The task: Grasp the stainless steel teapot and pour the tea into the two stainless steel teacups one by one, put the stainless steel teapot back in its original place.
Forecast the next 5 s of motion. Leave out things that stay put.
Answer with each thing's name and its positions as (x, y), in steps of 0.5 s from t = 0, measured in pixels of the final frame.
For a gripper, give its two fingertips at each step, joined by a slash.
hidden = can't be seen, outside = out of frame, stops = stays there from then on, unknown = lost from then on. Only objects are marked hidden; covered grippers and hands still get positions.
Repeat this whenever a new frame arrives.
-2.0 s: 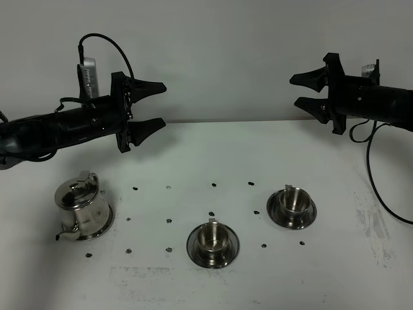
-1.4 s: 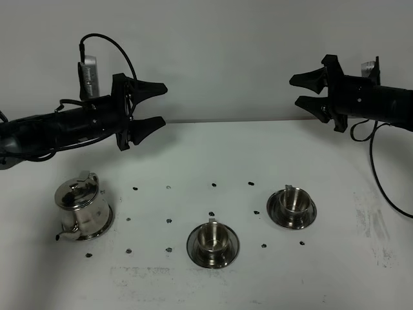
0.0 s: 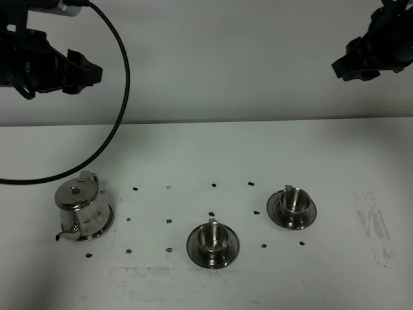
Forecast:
left gripper: (101, 77)/(97, 68) (74, 83)/(72, 69) (74, 83)/(72, 69) (74, 83)/(72, 69) (77, 87)/(77, 74) (85, 102)/(85, 88) (88, 109)/(89, 96) (88, 110)/(90, 97) (93, 101)/(93, 91) (97, 104)/(98, 94) (116, 137)/(121, 125)
right gripper: (338, 76)/(333, 65) (376, 116)/(372, 99) outside outside outside outside outside outside outside outside outside

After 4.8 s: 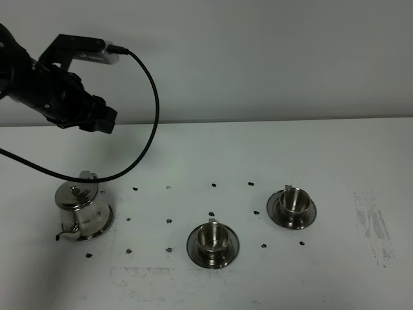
stainless steel teapot: (82, 207) (82, 207) (82, 207) (82, 207) (80, 207) (78, 207) (77, 207) (77, 207) (77, 208) (75, 210) (74, 215)
round steel teapot saucer: (86, 219) (86, 219) (86, 219) (86, 219) (84, 219) (82, 220) (81, 220) (81, 220) (81, 221) (80, 224) (79, 228)
left gripper: (112, 129)/(116, 116) (122, 149)/(129, 138) (128, 166)/(135, 156) (130, 177)/(137, 168) (117, 178)/(124, 168) (101, 179)/(107, 169) (76, 169)/(83, 159) (63, 163)/(69, 152) (71, 173)/(77, 161) (67, 185)/(75, 171) (58, 201)/(65, 186)

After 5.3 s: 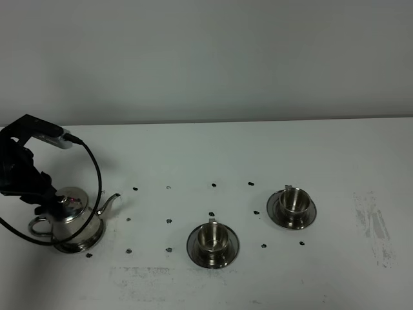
left gripper: (51, 213)/(57, 197) (24, 204)/(29, 193) (1, 199)/(5, 192) (2, 237)/(8, 227) (13, 246)/(20, 236) (27, 243)/(33, 229) (40, 243)/(44, 224) (52, 244)/(55, 220) (59, 245)/(60, 219) (66, 246)/(65, 218) (66, 245)/(65, 219)

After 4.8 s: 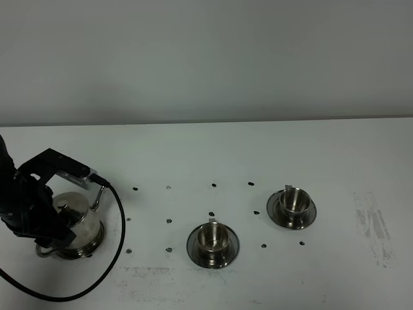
stainless steel teapot: (72, 223) (72, 223) (74, 220) (76, 214) (78, 205) (111, 182) (171, 160) (216, 152) (245, 163) (242, 163) (246, 163)
left gripper: (66, 245)/(65, 218) (66, 245)/(65, 221) (67, 244)/(66, 225) (67, 240)/(65, 226) (65, 231)/(64, 218) (92, 207)/(94, 194) (146, 186)/(151, 173) (193, 179)/(197, 166) (216, 190)/(222, 177) (208, 190)/(216, 177) (209, 191)/(218, 178)

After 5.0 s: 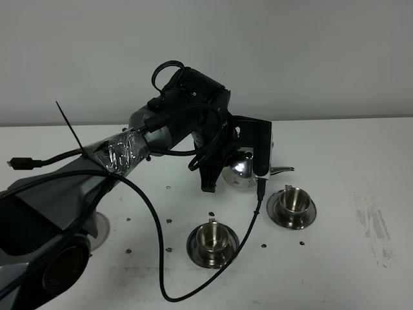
stainless steel teapot: (246, 163) (248, 165) (248, 166) (249, 165) (249, 159) (250, 155) (256, 155) (255, 156) (256, 156) stops
left gripper: (209, 191)/(218, 178) (206, 192)/(217, 179) (202, 193)/(214, 180) (202, 190)/(213, 178) (201, 185)/(213, 172) (203, 181)/(214, 169) (208, 181)/(220, 169) stops

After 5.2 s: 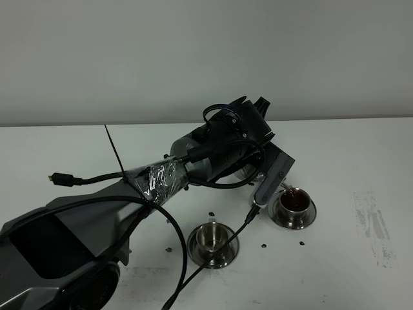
stainless steel teapot: (259, 159) (254, 159) (249, 156) (245, 152) (233, 145) (237, 161) (237, 162) (236, 163) (232, 154) (180, 183) (145, 202)
left gripper: (210, 181)/(222, 169) (207, 187)/(219, 174) (206, 185)/(217, 172) (210, 182)/(218, 170) (225, 175)/(223, 161) (236, 185)/(233, 171) (236, 187)/(233, 173) (236, 189)/(233, 175) (226, 185)/(224, 170) (153, 217)/(159, 201) (99, 238)/(112, 222)

